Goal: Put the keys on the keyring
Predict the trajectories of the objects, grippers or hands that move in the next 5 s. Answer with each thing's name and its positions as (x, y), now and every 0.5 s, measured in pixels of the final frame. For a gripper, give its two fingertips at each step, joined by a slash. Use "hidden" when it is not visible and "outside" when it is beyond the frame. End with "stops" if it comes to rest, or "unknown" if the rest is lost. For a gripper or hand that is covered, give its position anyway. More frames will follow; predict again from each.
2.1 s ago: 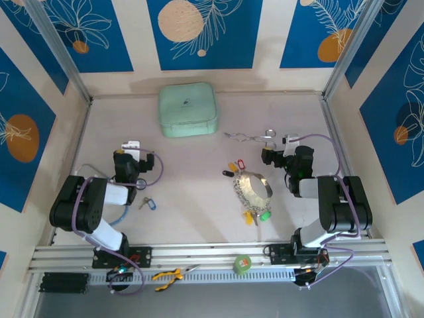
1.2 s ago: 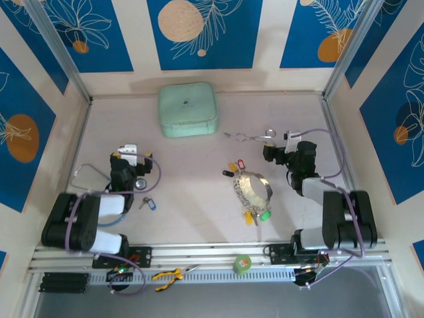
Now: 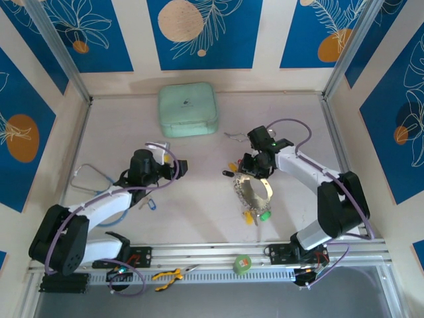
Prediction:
robot's left gripper: (169, 158)/(186, 161) (172, 157)/(188, 161) (180, 158)/(195, 164) (169, 160)/(186, 163) (163, 158)/(181, 161) (162, 160)/(180, 162) (161, 160)/(179, 162) (161, 160)/(179, 162) (160, 160)/(179, 162) (160, 160)/(178, 162) (165, 159)/(181, 163)
robot's right gripper: (243, 172)/(249, 174) (237, 177)/(243, 179) (237, 159)/(245, 157) (228, 178)/(232, 172) (231, 183)/(233, 175) (233, 185)/(236, 177) (235, 183)/(237, 176) (236, 182)/(238, 176) (237, 182)/(239, 178) (238, 179)/(238, 179) (231, 173)/(231, 173)

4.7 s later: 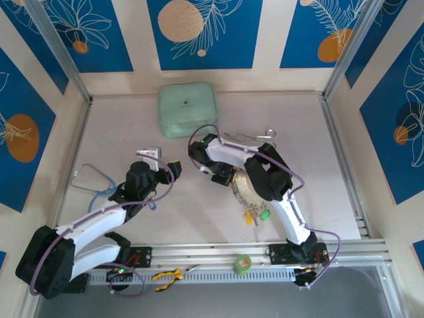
large metal keyring with tagged keys: (250, 191) (243, 191) (233, 195) (230, 196) (229, 196) (227, 197) (228, 198) stops
robot's left gripper: (159, 159)/(178, 161) (170, 156)/(184, 163) (195, 168)/(198, 175) (207, 182)/(208, 186) (209, 183)/(210, 187) (210, 182)/(211, 186) (211, 186)/(211, 186) stops
robot's right gripper: (235, 178)/(235, 178) (230, 173)/(230, 173) (223, 181)/(223, 181) (218, 184)/(218, 184) (216, 185)/(216, 185) (213, 185)/(213, 184) (214, 186)/(214, 185) (220, 194)/(221, 187) (218, 190)/(219, 182) (216, 189)/(217, 183) (215, 188)/(215, 185)

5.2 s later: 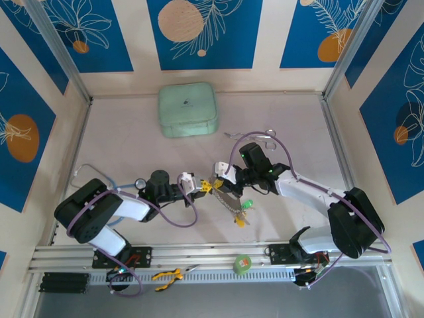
large metal keyring with tagged keys: (230, 199) (229, 199) (228, 198) (226, 196) (225, 192) (220, 184) (218, 178) (214, 173) (211, 165) stops
robot's left gripper: (211, 187)/(211, 187) (211, 185)/(211, 189) (209, 186)/(209, 186) (211, 185)/(211, 185) (209, 178)/(209, 178) (200, 167)/(200, 168) (200, 165)/(201, 165) (195, 160)/(195, 160) (191, 151)/(191, 151) stops
robot's right gripper: (215, 186)/(215, 186) (213, 187)/(213, 187) (215, 189)/(215, 180) (229, 170)/(237, 160) (238, 156)/(246, 153) (207, 213)/(210, 201) (167, 223)/(166, 210) (157, 221)/(157, 209) (149, 210)/(156, 198) (145, 203)/(153, 192) (156, 202)/(159, 198)

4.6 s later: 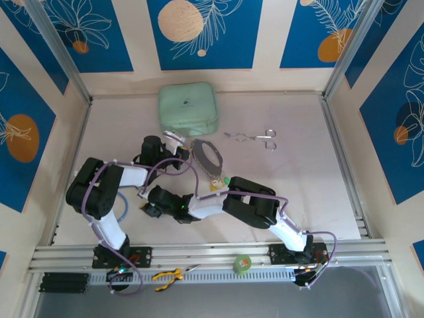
key with blue tag: hidden hidden hidden (170, 206) (176, 207) (182, 208) (200, 208) (209, 209) (210, 207) stops
robot's right gripper: (146, 203)/(153, 193) (161, 201)/(163, 198) (176, 205)/(179, 200) (166, 193)/(176, 188) (167, 200)/(177, 194) (182, 205)/(191, 199) (210, 205)/(220, 199) (206, 202)/(217, 200) (208, 200)/(215, 200) (221, 201)/(223, 200) (212, 200)/(223, 199)

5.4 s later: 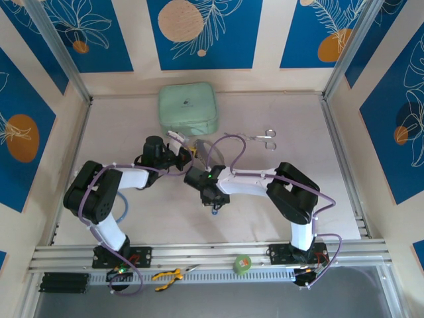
key with blue tag: (213, 208) (234, 211) (236, 210) (236, 210) (236, 210) (236, 210) (234, 209) (230, 205) stops
robot's right gripper: (214, 199)/(219, 199) (238, 202)/(242, 202) (243, 199)/(252, 198) (236, 203)/(249, 201) (235, 209)/(250, 212) (234, 209)/(245, 213) (235, 208)/(239, 210) (238, 201)/(240, 201) (230, 198)/(239, 198) (231, 202)/(238, 200) (231, 204)/(237, 201)

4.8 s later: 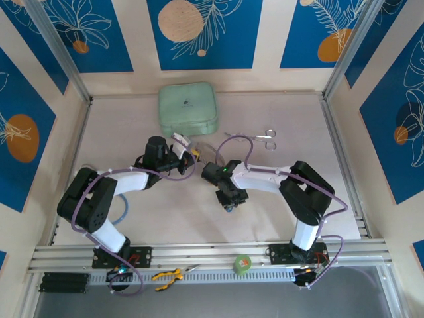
large metal keyring with tagged keys: (213, 163) (213, 163) (213, 163) (214, 163) (214, 164) (215, 165) (216, 171) (216, 181) (216, 187) (217, 195) (218, 199)
key with blue tag: (230, 205) (230, 205) (231, 205) (230, 204) (229, 203) (235, 206) (237, 205) (228, 192) (227, 184) (225, 188) (225, 190)
robot's left gripper: (199, 155)/(199, 155) (199, 155)/(199, 155) (199, 155)/(199, 155) (199, 155)/(199, 155) (199, 156)/(199, 156) (199, 156)/(199, 156) (200, 162)/(200, 163) (204, 171)/(204, 171) (204, 177)/(205, 177) (208, 184)/(208, 184) (212, 189)/(212, 189)
robot's right gripper: (231, 204)/(238, 201) (233, 203)/(236, 202) (234, 202)/(236, 201) (233, 200)/(236, 199) (234, 199)/(235, 199) (238, 201)/(238, 201) (238, 202)/(238, 202) (229, 189)/(229, 189) (227, 178)/(227, 178) (224, 176)/(224, 176) (220, 181)/(220, 181)

